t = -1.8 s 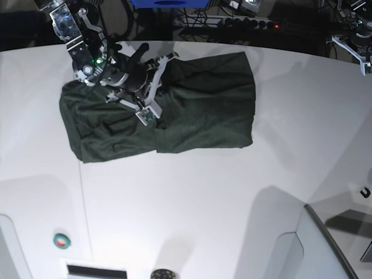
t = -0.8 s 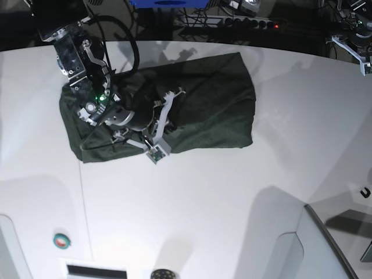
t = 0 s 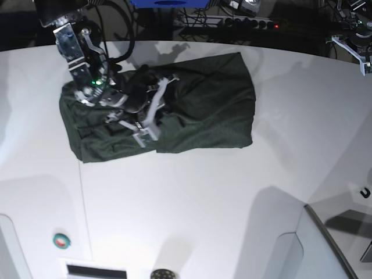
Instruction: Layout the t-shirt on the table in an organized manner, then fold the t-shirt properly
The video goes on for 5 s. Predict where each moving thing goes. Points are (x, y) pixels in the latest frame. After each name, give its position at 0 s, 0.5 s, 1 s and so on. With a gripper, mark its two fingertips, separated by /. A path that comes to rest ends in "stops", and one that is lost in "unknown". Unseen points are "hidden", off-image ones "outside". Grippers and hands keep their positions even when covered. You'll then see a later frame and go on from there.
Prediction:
dark green t-shirt: (164, 109) (164, 109) (161, 109) (159, 110) (157, 109) (156, 108) (161, 107) (175, 106) (187, 106) (195, 106) (199, 105)
robot's left gripper: (355, 54)/(355, 54) (320, 73)/(320, 73) (287, 111)/(287, 111) (247, 137)/(247, 137) (221, 156)/(221, 156) (253, 150)/(253, 150) (229, 129)/(229, 129) (223, 125)/(223, 125) (240, 120)/(240, 120) (244, 109)/(244, 109) (250, 107)/(250, 107)
robot's right gripper: (176, 111)/(170, 114) (75, 151)/(59, 149) (71, 131)/(58, 128) (84, 126)/(71, 123) (101, 121)/(88, 119) (95, 113)/(93, 113) (106, 124)/(104, 124) (176, 124)/(174, 124) (212, 116)/(210, 117) (218, 117)/(215, 117) (244, 108)/(232, 114)

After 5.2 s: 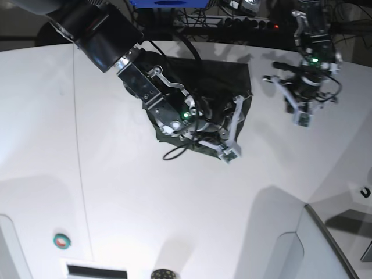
robot's left gripper: (285, 110)/(285, 110) (341, 61)/(341, 61) (333, 55)/(333, 55) (333, 54)/(333, 54) (333, 54)/(333, 54) (331, 47)/(331, 47) stops
robot's right gripper: (244, 117)/(233, 123) (198, 151)/(186, 155) (157, 121)/(157, 121) (205, 91)/(205, 91) (220, 86)/(220, 86) (223, 100)/(204, 108) (218, 101)/(215, 102) (244, 82)/(242, 84) (235, 132)/(224, 137) (212, 134)/(196, 138) (212, 136)/(211, 136)

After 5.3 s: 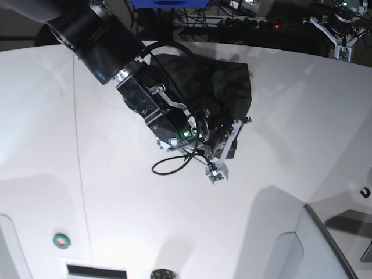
robot's right gripper: (229, 140)/(227, 141) (228, 162)/(226, 162) (238, 158)/(237, 158) (248, 166)/(246, 166) (259, 140)/(243, 150) (245, 79)/(232, 90) (247, 83)/(246, 85) (252, 81)/(250, 83) (259, 81)/(247, 91) (247, 84)/(247, 85) (256, 76)/(256, 76)

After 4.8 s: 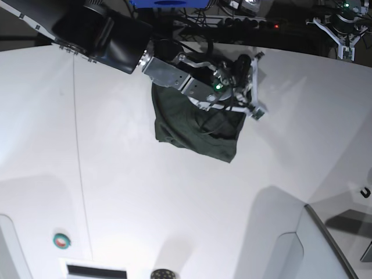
dark green t-shirt: (200, 104) (202, 103) (203, 102) (203, 103) (204, 103) (207, 102) (210, 101) (210, 101) (208, 102) (206, 102) (205, 108)
robot's left gripper: (333, 45)/(333, 45) (333, 45)/(333, 45) (333, 47)/(333, 47) (314, 74)/(314, 74) (242, 104)/(242, 104) (255, 93)/(255, 93) (278, 114)/(273, 113) (280, 107)/(253, 101) (248, 117)/(223, 111) (238, 112)/(235, 111) (223, 134)/(220, 131)
robot's right gripper: (252, 81)/(251, 82) (264, 78)/(264, 78) (283, 74)/(273, 88) (164, 148)/(163, 149) (167, 135)/(166, 135) (154, 132)/(153, 133) (158, 125)/(157, 125) (154, 122)/(154, 122) (154, 122)/(154, 122) (154, 122)/(154, 122) (145, 125)/(144, 125)

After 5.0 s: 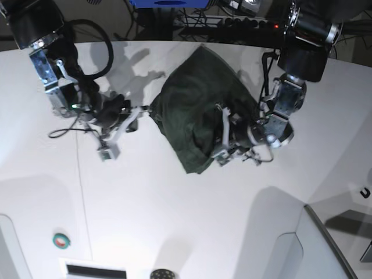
dark green t-shirt: (205, 109) (174, 114) (157, 109) stops
robot's left gripper: (221, 136)/(218, 133) (162, 144)/(161, 140) (150, 141)/(149, 136) (151, 173)/(147, 145) (166, 196)/(163, 166) (186, 122)/(186, 122) (199, 101)/(199, 101) (204, 110)/(204, 109) (254, 87)/(254, 86) (292, 58)/(291, 58) outside
robot's right gripper: (141, 127)/(141, 127) (85, 128)/(84, 128) (79, 123)/(78, 123) (80, 121)/(79, 121) (80, 122)/(80, 122) (135, 106)/(134, 106) (138, 91)/(137, 91) (142, 114)/(141, 114) (127, 137)/(127, 137) (90, 94)/(90, 94) (91, 5)/(91, 5)

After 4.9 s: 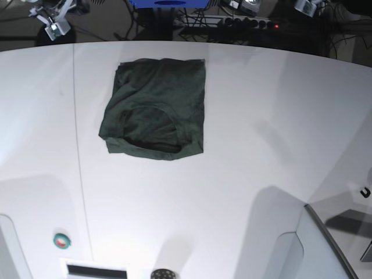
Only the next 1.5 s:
robot's left gripper: (281, 3)/(280, 3) outside outside outside
robot's right gripper: (92, 13)/(92, 14) outside outside outside

